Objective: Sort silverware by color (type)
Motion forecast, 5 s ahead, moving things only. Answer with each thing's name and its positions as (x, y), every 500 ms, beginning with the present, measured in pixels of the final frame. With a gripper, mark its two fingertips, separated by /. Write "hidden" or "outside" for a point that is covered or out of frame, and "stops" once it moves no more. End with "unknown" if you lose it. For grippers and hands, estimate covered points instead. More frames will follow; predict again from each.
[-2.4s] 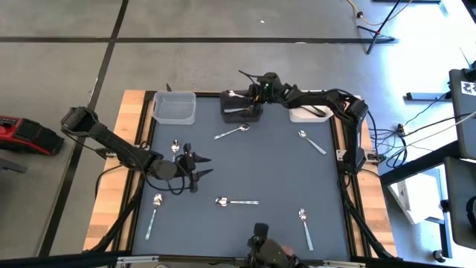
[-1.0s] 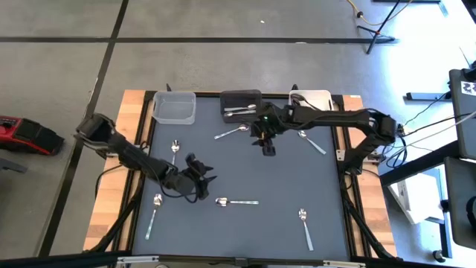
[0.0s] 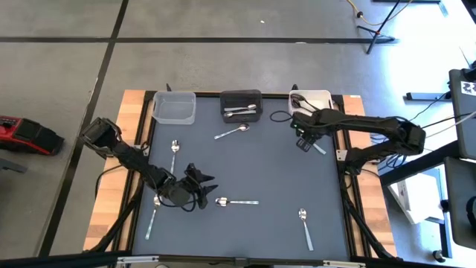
silver spoon with pale blue handle: (312, 142) (312, 142) (312, 142) (311, 140) (300, 135) (278, 124) (248, 103) (239, 105) (235, 109) stops
robot's left gripper: (215, 179)/(218, 186) (215, 179)/(218, 185) (215, 179)/(218, 186) (216, 178)/(219, 185) (221, 165)/(223, 173) (210, 158)/(212, 165) (210, 158)/(212, 165) (210, 161)/(212, 168) (210, 164)/(212, 172) (212, 172)/(212, 180) (212, 180)/(212, 188)
robot's right gripper: (309, 136)/(313, 131) (310, 142)/(314, 137) (311, 144)/(315, 141) (311, 141)/(312, 141) (300, 140)/(300, 140) (277, 127)/(278, 127) (252, 108)/(253, 107) (246, 101)/(246, 100) (252, 116)/(255, 108) (270, 169)/(271, 159) (293, 215)/(297, 206)

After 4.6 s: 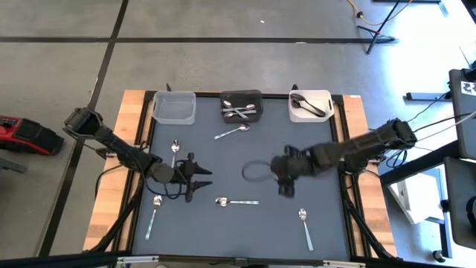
silver spoon with pale blue handle: (306, 229) (306, 229) hidden (290, 223) (275, 199) (259, 166) (250, 135) (241, 105) stops
robot's left gripper: (213, 175)/(212, 183) (212, 180)/(212, 188) (213, 183)/(213, 191) (213, 184)/(213, 192) (213, 183)/(213, 191) (213, 182)/(213, 190) (216, 169)/(217, 177) (219, 156)/(221, 164) (220, 155)/(222, 162) (233, 174)/(234, 182) (235, 186)/(235, 195)
robot's right gripper: (275, 180)/(277, 169) (294, 224)/(299, 215) (304, 233)/(311, 226) (305, 228)/(305, 228) (276, 196)/(276, 196) (253, 160)/(253, 159) (241, 108)/(241, 107) (246, 98)/(246, 98) (246, 104)/(248, 96) (243, 140)/(242, 132) (250, 173)/(248, 164)

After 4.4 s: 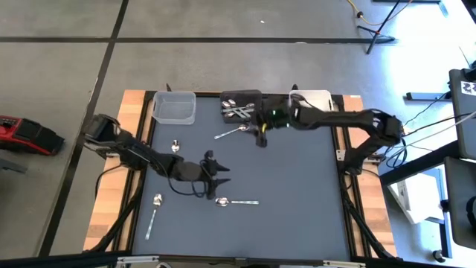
silver spoon with slim handle: (237, 202) (237, 202) (237, 202) (237, 201) (236, 200) (228, 195) (215, 171) (199, 140) (182, 114) (179, 106) (179, 103)
robot's left gripper: (230, 171)/(231, 179) (235, 186)/(236, 194) (236, 195)/(236, 203) (240, 198)/(239, 204) (236, 201)/(236, 202) (233, 198)/(232, 198) (221, 177)/(221, 178) (201, 137)/(202, 138) (182, 111)/(183, 111) (180, 105)/(181, 106) (180, 99)/(181, 100)
robot's right gripper: (243, 131)/(243, 122) (247, 170)/(245, 161) (253, 174)/(251, 165) (250, 173)/(249, 164) (250, 173)/(249, 164) (252, 173)/(250, 163) (253, 149)/(255, 140) (252, 145)/(255, 136) (255, 156)/(257, 147) stops

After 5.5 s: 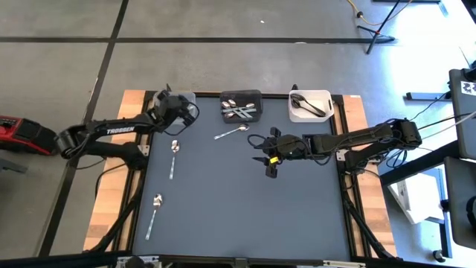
silver spoon with slim handle: (233, 131) (233, 131) (233, 131) (233, 131) (232, 131) (229, 137) (221, 130) (202, 113) (184, 100) (181, 104) (179, 107)
robot's left gripper: (184, 99)/(188, 102) (214, 121)/(216, 126) (223, 128)/(224, 132) (225, 132)/(226, 136) (224, 134)/(225, 136) (223, 137)/(223, 139) (215, 134)/(216, 136) (197, 116)/(197, 117) (178, 106)/(179, 107) (174, 109)/(175, 110) (174, 109)/(175, 110)

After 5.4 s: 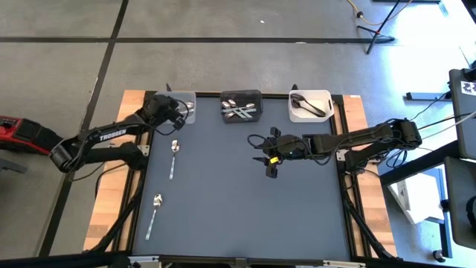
silver spoon with slim handle: (174, 159) (174, 159) (174, 159) (174, 159) (174, 160) (174, 160) (173, 147) (172, 123) (172, 110) (173, 105) (175, 105)
robot's left gripper: (175, 105)/(178, 109) (197, 123)/(199, 128) (192, 143)/(195, 147) (177, 150)/(181, 153) (172, 156)/(176, 159) (176, 158)/(178, 160) (180, 157)/(180, 158) (183, 123)/(184, 123) (165, 101)/(166, 102) (178, 98)/(178, 98) (173, 96)/(176, 99)

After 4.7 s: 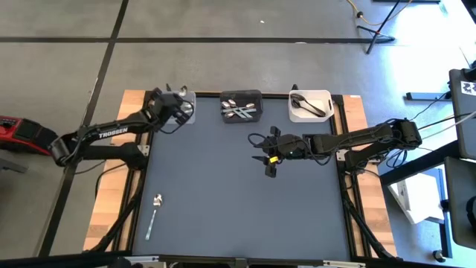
silver spoon with slim handle: (174, 103) (175, 106) (176, 110) stops
silver spoon with slim handle: (153, 216) (153, 216) (153, 216) (153, 216) (153, 216) hidden hidden hidden (150, 220) (149, 220) (145, 222)
robot's left gripper: (176, 98)/(177, 99) (183, 103)/(185, 106) (205, 139)/(206, 142) (195, 178)/(196, 181) (186, 205)/(187, 208) (160, 217)/(162, 219) (152, 217)/(155, 218) (153, 212)/(156, 214) (152, 221)/(154, 222) (150, 217)/(153, 219) (147, 218)/(149, 220)
robot's right gripper: (252, 156)/(254, 147) (252, 156)/(253, 147) (249, 161)/(249, 152) (251, 179)/(249, 169) (256, 195)/(252, 185) (260, 201)/(256, 191) stops

